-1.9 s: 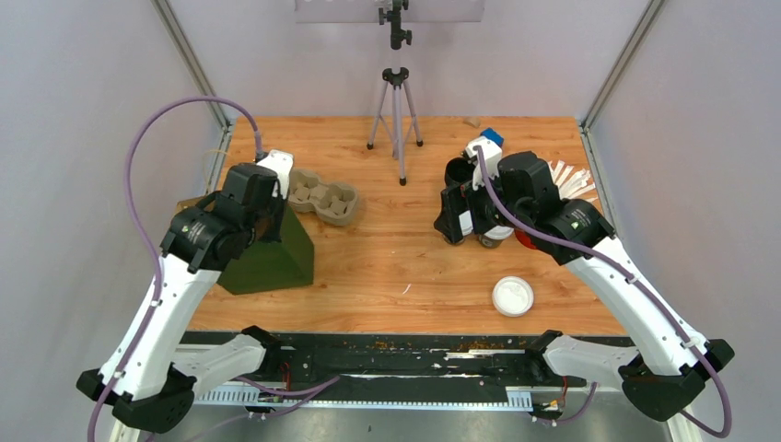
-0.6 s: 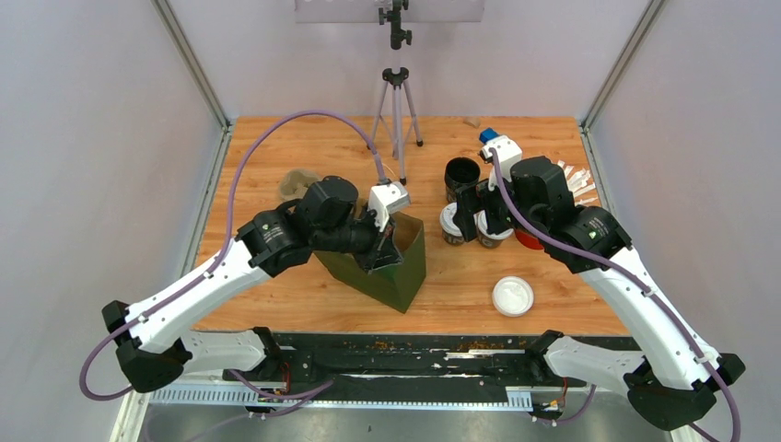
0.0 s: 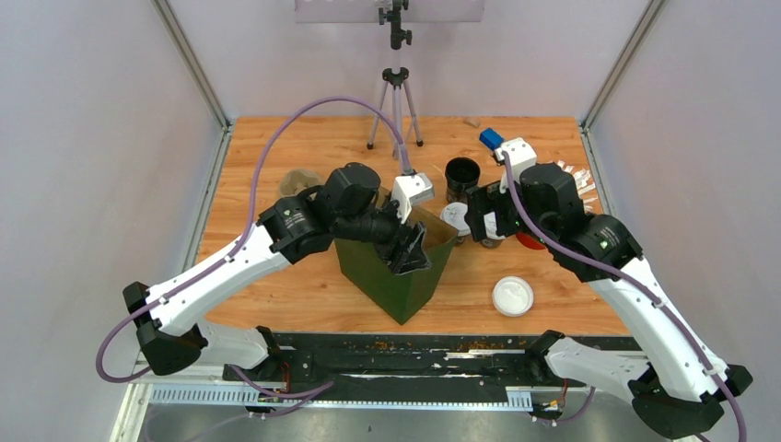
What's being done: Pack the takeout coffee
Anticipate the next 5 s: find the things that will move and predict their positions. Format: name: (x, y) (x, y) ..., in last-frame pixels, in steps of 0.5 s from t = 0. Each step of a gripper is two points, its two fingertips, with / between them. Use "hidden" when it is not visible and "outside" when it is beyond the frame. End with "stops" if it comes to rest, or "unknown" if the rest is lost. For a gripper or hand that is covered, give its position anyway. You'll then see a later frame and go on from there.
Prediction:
green paper bag: (393, 256) (398, 248) (396, 246) (385, 254) (377, 259) stops
robot's left gripper: (417, 240)/(430, 264) (360, 166)/(395, 193) (327, 161)/(354, 167) (308, 161)/(333, 163) (304, 186)/(330, 179) (304, 182)/(317, 172) (311, 195)/(320, 186) stops
robot's right gripper: (467, 217)/(508, 201) (460, 225)/(494, 207) (424, 227)/(441, 213) (405, 241)/(417, 224) (409, 231)/(425, 213) (419, 224)/(437, 206) (421, 216)/(440, 199) stops

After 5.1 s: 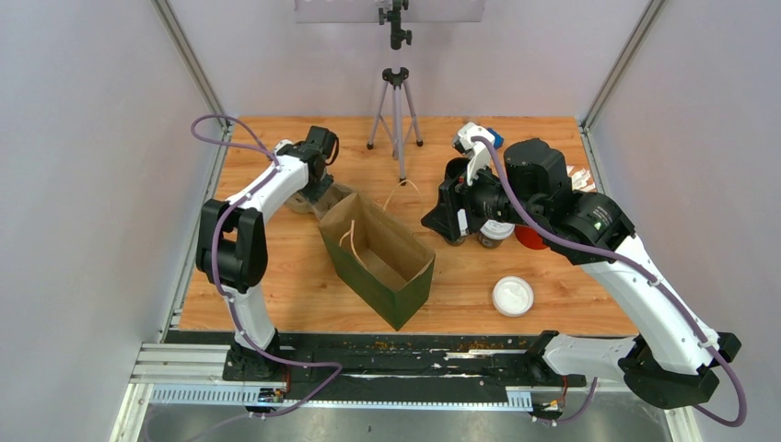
green paper bag: (377, 259) (377, 259) (377, 259) (377, 259) (377, 259) (377, 259) (380, 258) (385, 256) (392, 252) (400, 248) (400, 248)
brown pulp cup carrier: (322, 198) (321, 195) (318, 176) (338, 159) (355, 176) (370, 204) (386, 203) (398, 198) (399, 204) (400, 211) (398, 211)
robot's left gripper: (312, 198)/(319, 190) (306, 192)/(312, 185) (305, 175)/(312, 167) (322, 153)/(330, 144) (364, 189)/(373, 181) (365, 210)/(372, 202) (368, 216)/(375, 208) (398, 198)/(405, 191) (385, 210)/(393, 204) stops
robot's right gripper: (424, 219)/(443, 201) (424, 227)/(444, 208) (432, 233)/(453, 213) (430, 235)/(452, 216) (429, 230)/(451, 211) (423, 224)/(446, 206) (406, 198)/(412, 195) (416, 187)/(417, 187) (418, 187)/(419, 187) (418, 190)/(419, 189) (425, 184)/(426, 184)

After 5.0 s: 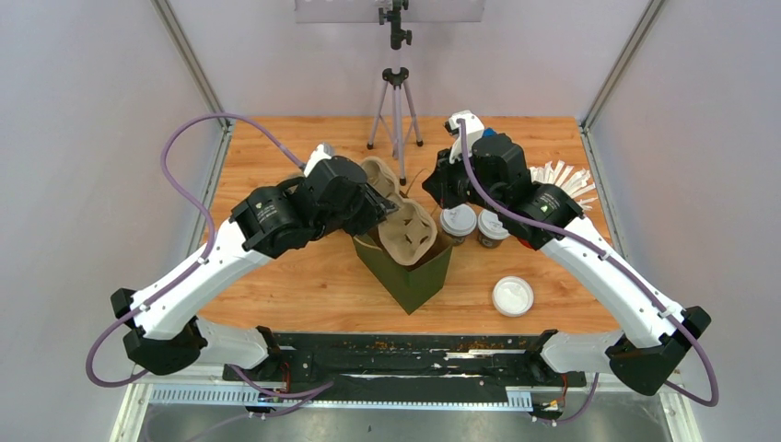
brown pulp cup carrier: (398, 211) (400, 217) (396, 226) (395, 230) (395, 236) (394, 246) stops
robot's left gripper: (385, 213)/(393, 205) (389, 219)/(397, 211) (384, 222)/(392, 215) (383, 226)/(392, 219) (382, 230)/(391, 224) (380, 231)/(398, 219) (370, 215)/(405, 197) (356, 171)/(396, 176) (313, 143)/(350, 153) (353, 165)/(374, 176) (365, 197)/(368, 199)
robot's right gripper: (425, 184)/(426, 184) (421, 182)/(422, 181) (418, 183)/(419, 183) (420, 181)/(421, 180) (421, 181)/(422, 180) (418, 182)/(419, 181) (417, 185)/(418, 184) (411, 193)/(424, 186) (437, 214)/(463, 202) (465, 247)/(491, 236) (463, 249)/(489, 237)

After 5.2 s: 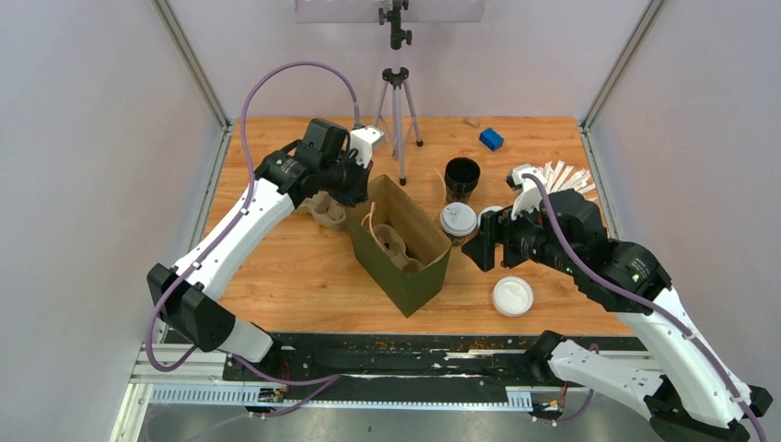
green paper bag: (398, 245) (384, 243) (376, 247) stops
brown pulp cup carrier: (397, 252) (384, 252) stops
robot's left gripper: (365, 197)/(365, 197) (339, 212)/(339, 212) (316, 206)/(344, 210) (299, 206)/(336, 214) (294, 209)/(331, 219) stops
robot's right gripper: (464, 247)/(491, 235) (476, 210)/(507, 206) (475, 212)/(506, 204) (476, 218)/(509, 207) (481, 222)/(515, 211) (481, 226)/(513, 216) stops

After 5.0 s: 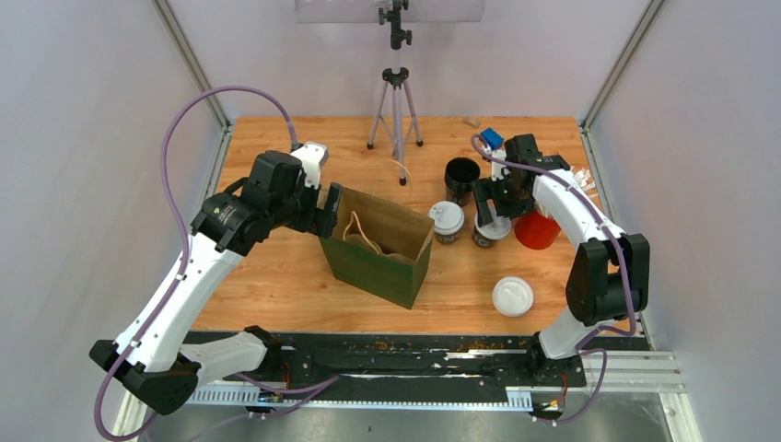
green paper bag: (376, 247) (376, 247) (376, 247) (377, 246) (379, 249) (379, 250) (378, 251) (377, 252) (378, 252) (380, 255) (380, 267)
dark coffee cup with white lid: (491, 230) (492, 232) (493, 200) (450, 180) (405, 211) (394, 231) (390, 245) hidden hidden hidden hidden
robot's left gripper: (298, 208)/(334, 220) (298, 208)/(335, 217) (303, 203)/(333, 210) (333, 207)/(334, 207) (334, 212)/(345, 212) (315, 206)/(340, 207) (320, 205)/(341, 208) (337, 213)/(338, 213) (341, 208)/(341, 208) (328, 219)/(340, 224) (310, 255)/(330, 263)
robot's right gripper: (481, 224)/(508, 217) (483, 226)/(510, 220) (488, 197)/(517, 190) (456, 181)/(483, 166) (406, 224)/(427, 202) (399, 235)/(420, 208) (397, 266)/(409, 231) (398, 280)/(407, 243) (392, 267)/(401, 231) (395, 285)/(398, 248) (398, 294)/(398, 258)

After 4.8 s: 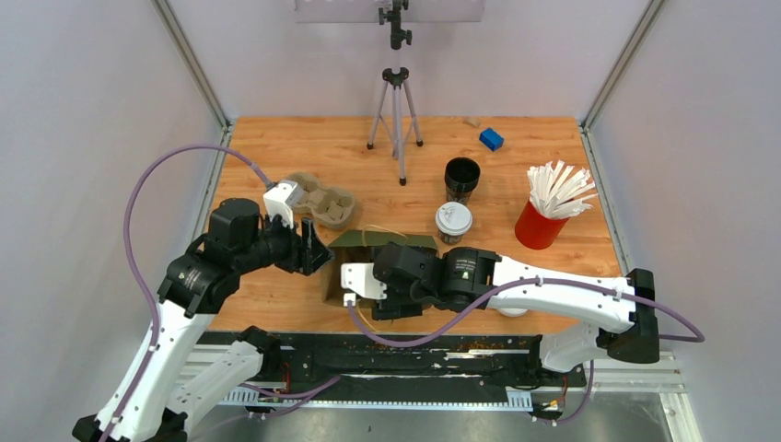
robot's left gripper: (313, 246)/(333, 253) (312, 262)/(329, 268) (325, 271)/(325, 271) (326, 272)/(326, 272) (328, 272)/(328, 272) stops
robot's right gripper: (399, 296)/(398, 260) (392, 292)/(392, 256) (380, 290)/(377, 255) (373, 292)/(368, 258) (368, 282)/(363, 250) (369, 279)/(365, 247) (377, 279)/(374, 246) (374, 278)/(371, 246) (366, 271)/(364, 239) (364, 265)/(364, 233) (374, 269)/(373, 237)

